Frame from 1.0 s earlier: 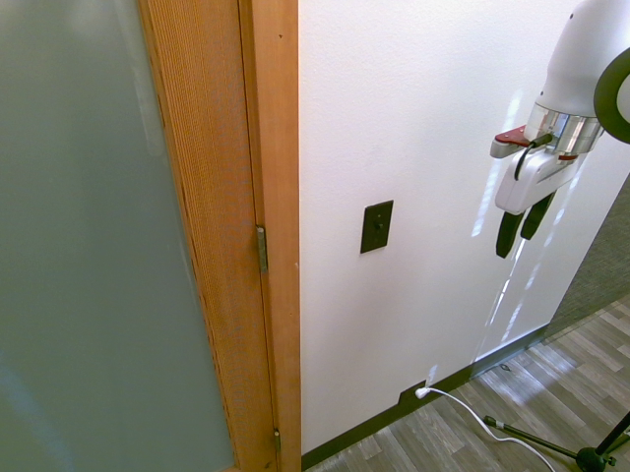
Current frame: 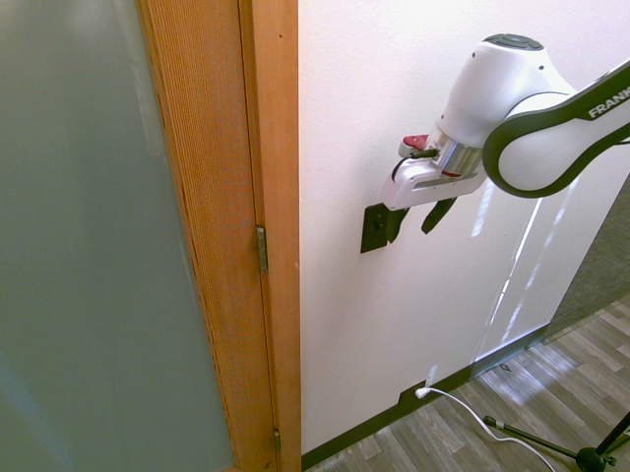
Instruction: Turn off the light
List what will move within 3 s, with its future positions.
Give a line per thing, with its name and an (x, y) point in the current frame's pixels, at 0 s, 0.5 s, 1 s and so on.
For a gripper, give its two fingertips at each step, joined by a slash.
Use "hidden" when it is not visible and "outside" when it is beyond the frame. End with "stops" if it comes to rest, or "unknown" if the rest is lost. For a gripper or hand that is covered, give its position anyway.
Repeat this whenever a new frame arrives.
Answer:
robot gripper: (391, 242)/(424, 232) (383, 236)/(412, 229) (380, 230)/(402, 225) (378, 228)/(387, 225) (378, 232)/(384, 230) stops

